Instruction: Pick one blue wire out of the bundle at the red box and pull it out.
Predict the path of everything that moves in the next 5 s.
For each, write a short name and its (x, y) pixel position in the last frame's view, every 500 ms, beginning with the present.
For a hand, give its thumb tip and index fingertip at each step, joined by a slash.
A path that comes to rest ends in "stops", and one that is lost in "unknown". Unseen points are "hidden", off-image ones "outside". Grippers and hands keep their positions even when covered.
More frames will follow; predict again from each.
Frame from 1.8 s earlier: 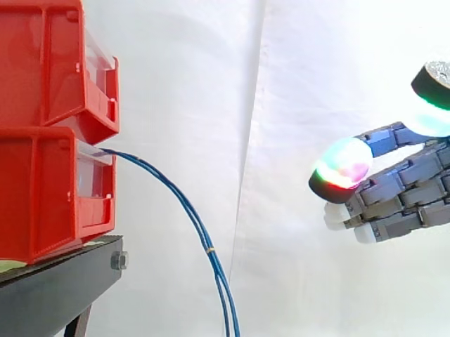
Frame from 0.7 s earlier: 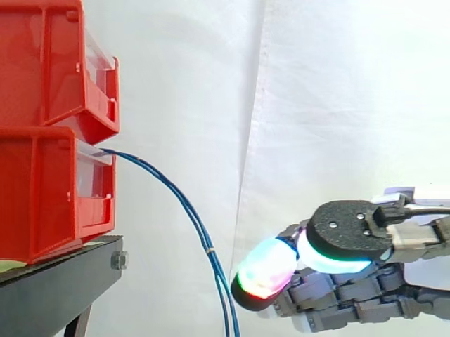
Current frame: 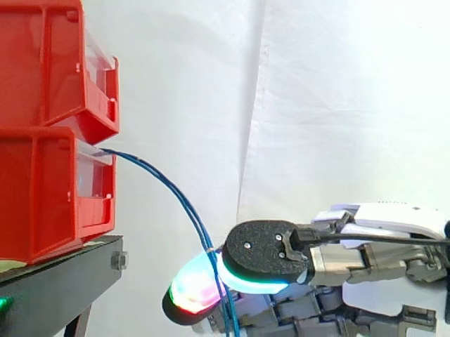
robot hand with glowing fingertips: (226, 270)/(184, 295) (219, 245)/(181, 279) (212, 221)/(178, 263) (213, 234)/(185, 272) (215, 258)/(190, 286) (216, 257)/(189, 286) (214, 252)/(185, 283) (210, 253)/(180, 281) (206, 254)/(175, 278) (205, 255)/(174, 279) (214, 264)/(179, 292)

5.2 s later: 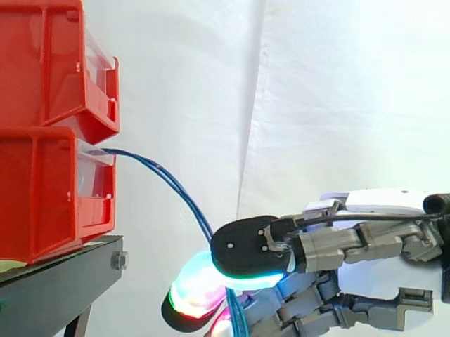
blue wire bundle: (200, 216) (225, 209) (255, 193) (266, 188) (276, 188) (281, 187) (280, 188) (276, 192) (276, 192) (277, 192) (284, 187)
robot hand with glowing fingertips: (219, 269)/(183, 299) (243, 237)/(210, 270) (267, 199)/(235, 233) (276, 191)/(246, 226) (281, 189)/(261, 225) (282, 180)/(269, 223) (281, 174)/(267, 227) (277, 177)/(260, 239) (280, 184)/(268, 233) (280, 183)/(266, 231) (283, 180)/(269, 220)

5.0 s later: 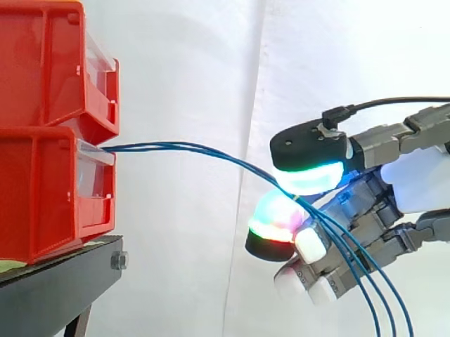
blue wire bundle: (284, 187) (290, 184) (288, 183) (287, 183) (286, 182) (287, 180) (289, 181) (290, 178) stops
robot hand with glowing fingertips: (283, 180)/(269, 220) (290, 178)/(268, 212) (291, 180)/(268, 211) (291, 180)/(269, 210) (292, 180)/(269, 209) (285, 166)/(271, 206) (290, 164)/(267, 209) (285, 164)/(271, 203) (285, 168)/(270, 203) (283, 161)/(271, 202) (281, 160)/(272, 201)

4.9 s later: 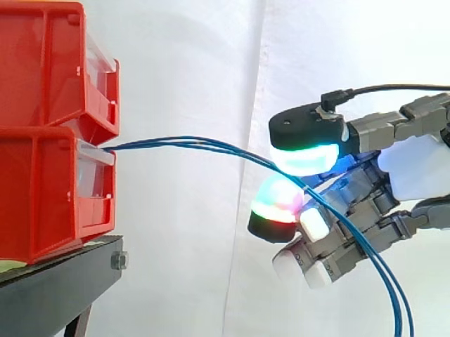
blue wire bundle: (290, 176) (293, 175) (295, 168) (297, 162) (296, 163) (296, 164) (298, 164) (300, 168) (301, 177) (303, 179) (305, 176)
robot hand with glowing fingertips: (281, 160)/(272, 201) (281, 162)/(273, 200) (281, 159)/(269, 190) (276, 144)/(264, 179) (276, 142)/(259, 178) (279, 149)/(258, 179) (277, 142)/(258, 180) (273, 115)/(253, 188) (280, 127)/(261, 208) (290, 143)/(275, 212) (298, 152)/(285, 207)

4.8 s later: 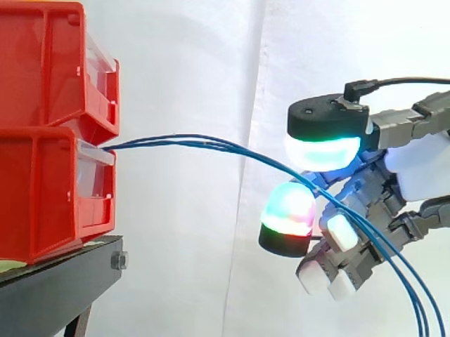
blue wire bundle: (304, 180) (307, 172) (310, 164) (311, 160) (312, 159) (312, 157) (311, 158) (314, 159) (314, 160) (316, 158) (316, 157)
robot hand with glowing fingertips: (296, 152)/(283, 212) (300, 152)/(288, 200) (305, 151)/(291, 190) (310, 143)/(289, 187) (305, 146)/(291, 184) (303, 136)/(292, 182) (307, 152)/(288, 185) (298, 143)/(277, 193) (301, 146)/(280, 189) (305, 124)/(288, 183) (307, 126)/(289, 180)

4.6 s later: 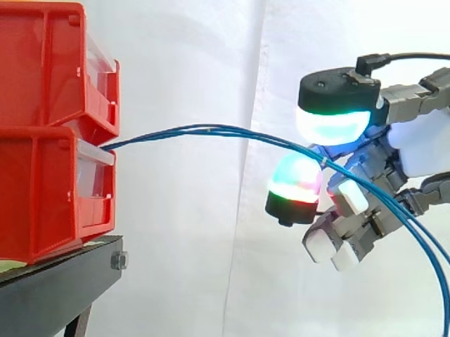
blue wire bundle: (316, 157) (316, 157) (315, 156) (315, 155) (313, 149) (312, 139) (311, 132) (312, 128) (312, 129) (309, 130) (311, 127)
robot hand with glowing fingertips: (307, 126)/(290, 180) (307, 127)/(288, 179) (308, 128)/(286, 179) (308, 128)/(283, 178) (308, 114)/(279, 169) (306, 113)/(276, 157) (303, 113)/(273, 149) (302, 107)/(273, 146) (303, 110)/(272, 146) (302, 114)/(273, 146) (299, 101)/(277, 143)

